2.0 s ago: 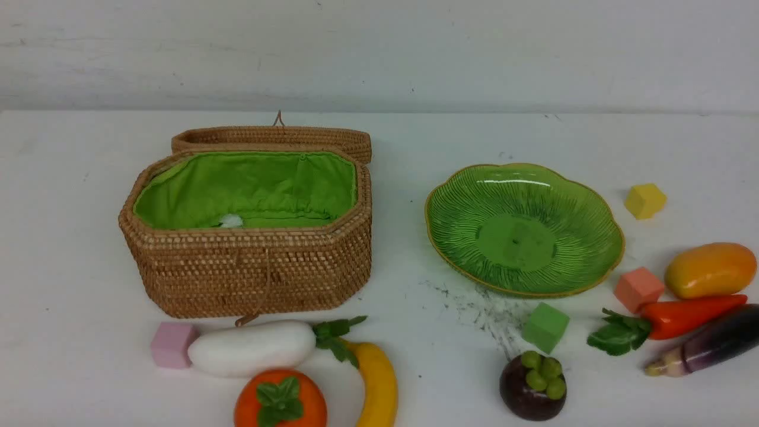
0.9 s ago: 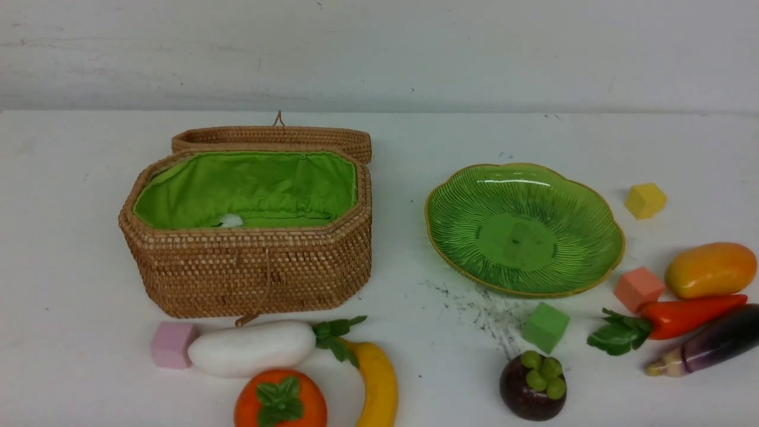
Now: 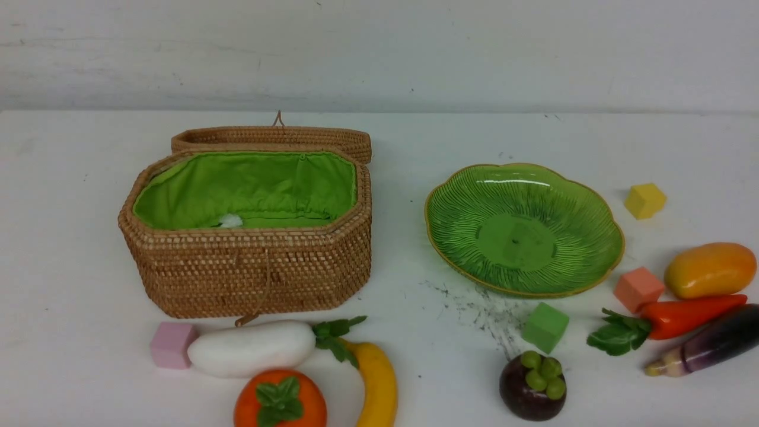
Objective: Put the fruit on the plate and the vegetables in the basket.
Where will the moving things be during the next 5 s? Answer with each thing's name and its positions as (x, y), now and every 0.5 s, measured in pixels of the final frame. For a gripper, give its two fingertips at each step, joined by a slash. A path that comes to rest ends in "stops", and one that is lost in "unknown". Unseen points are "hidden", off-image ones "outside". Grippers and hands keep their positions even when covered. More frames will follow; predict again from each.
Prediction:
orange persimmon: (280, 407) (280, 407) (280, 407) (280, 407) (280, 407) (280, 407) (280, 407) (286, 404) (287, 404) (295, 407) (325, 415)
robot's left gripper: outside outside outside outside outside (136, 386)/(166, 375) outside/(282, 418) (243, 421)/(292, 402) (244, 419)/(292, 401) (250, 417)/(297, 401) (294, 416)/(299, 414)

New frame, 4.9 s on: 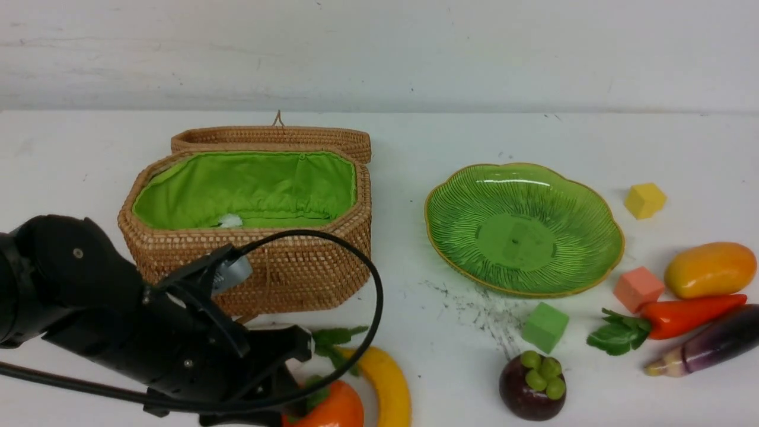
orange persimmon: (320, 414) (345, 417) (347, 418) (354, 420) (362, 414) (368, 402) (416, 284) (482, 225) (490, 232) (488, 238) (484, 239)
yellow banana: (388, 390) (397, 390) (398, 390) stops
robot's left gripper: (277, 418)/(306, 408) (300, 415)/(300, 415) (281, 423)/(320, 410) outside outside outside/(365, 426) (370, 299)/(410, 288) (468, 222)/(506, 211) (461, 244)/(496, 234) (461, 248)/(496, 238) (455, 250)/(495, 237)

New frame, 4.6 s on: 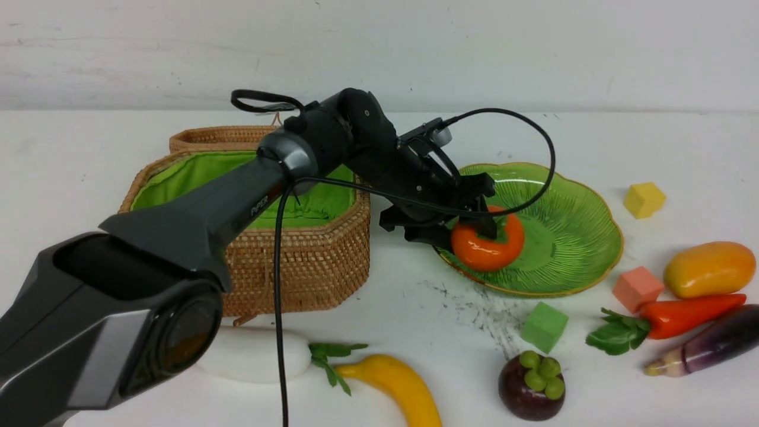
yellow banana: (404, 391) (404, 391) (404, 391) (404, 391) (404, 391) (404, 391) (403, 393) (385, 390) (284, 318) (153, 212) (155, 197)
robot's left gripper: (461, 248)/(496, 238) (454, 250)/(497, 236) (444, 240)/(491, 227) (393, 152)/(451, 140) (291, 311)/(364, 310) (369, 420)/(437, 414) (391, 423)/(449, 413) outside (258, 305)/(275, 337) (131, 203)/(141, 235) (180, 191)/(183, 221)

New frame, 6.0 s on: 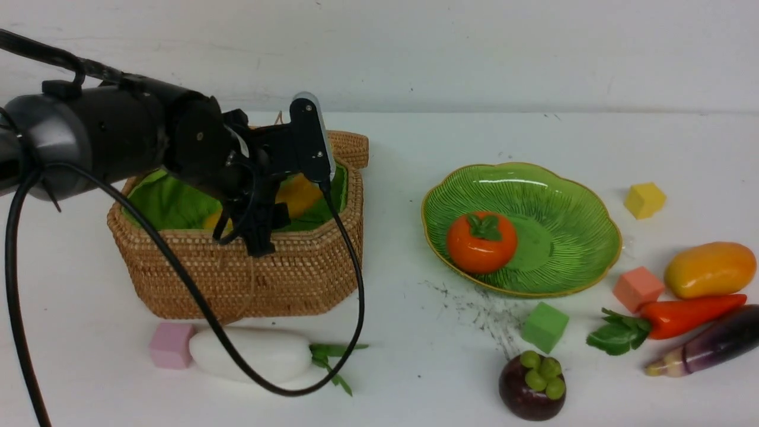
yellow banana: (263, 210) (269, 249) (266, 249) (266, 249) (266, 249) (266, 249) (268, 243) stops
white radish with green leaves: (263, 356) (261, 353) (261, 353) (261, 353) (261, 353) (261, 353) (261, 353) (261, 353) (261, 353) (261, 353) (252, 318)
robot's left gripper: (279, 185)/(286, 225) (256, 179)/(270, 236) (292, 203)/(331, 213) (304, 328)/(346, 317) (212, 306)/(252, 338) (250, 328)/(278, 365) (260, 330)/(286, 363) (229, 298)/(259, 340) (238, 323)/(269, 369) (244, 346)/(273, 389) (238, 329)/(266, 370)

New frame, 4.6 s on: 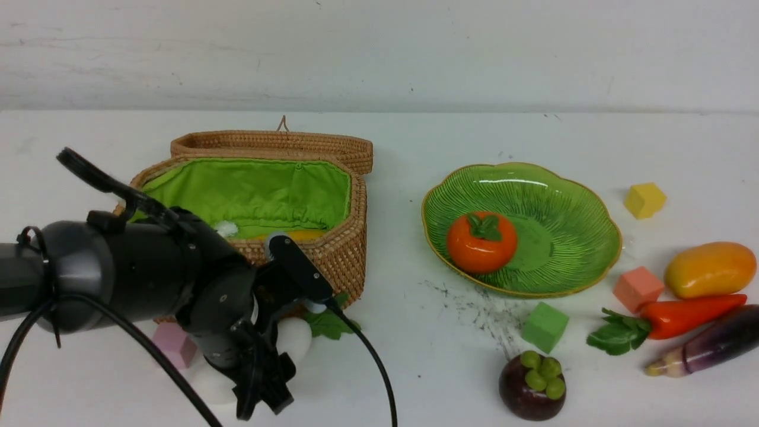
white radish with green leaves: (261, 353) (250, 309) (238, 264) (230, 221) (235, 190) (240, 158) (245, 138) (262, 185) (275, 220) stops
robot's left gripper: (245, 347)/(272, 388) (236, 313)/(262, 355) (225, 268)/(252, 316) (193, 200)/(224, 246) (199, 157)/(222, 198) (222, 140)/(244, 181) (229, 127)/(252, 168) (232, 141)/(256, 181) (191, 97)/(241, 135) (10, 121)/(18, 121) outside

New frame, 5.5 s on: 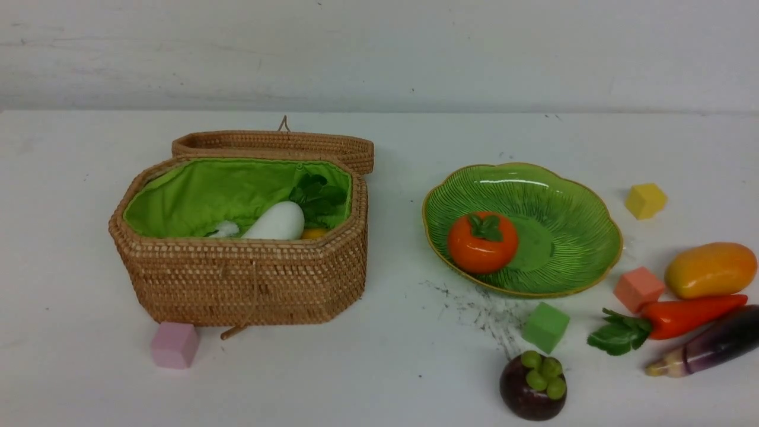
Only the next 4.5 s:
robot's right gripper: outside outside outside outside outside outside outside outside outside (752, 301)/outside

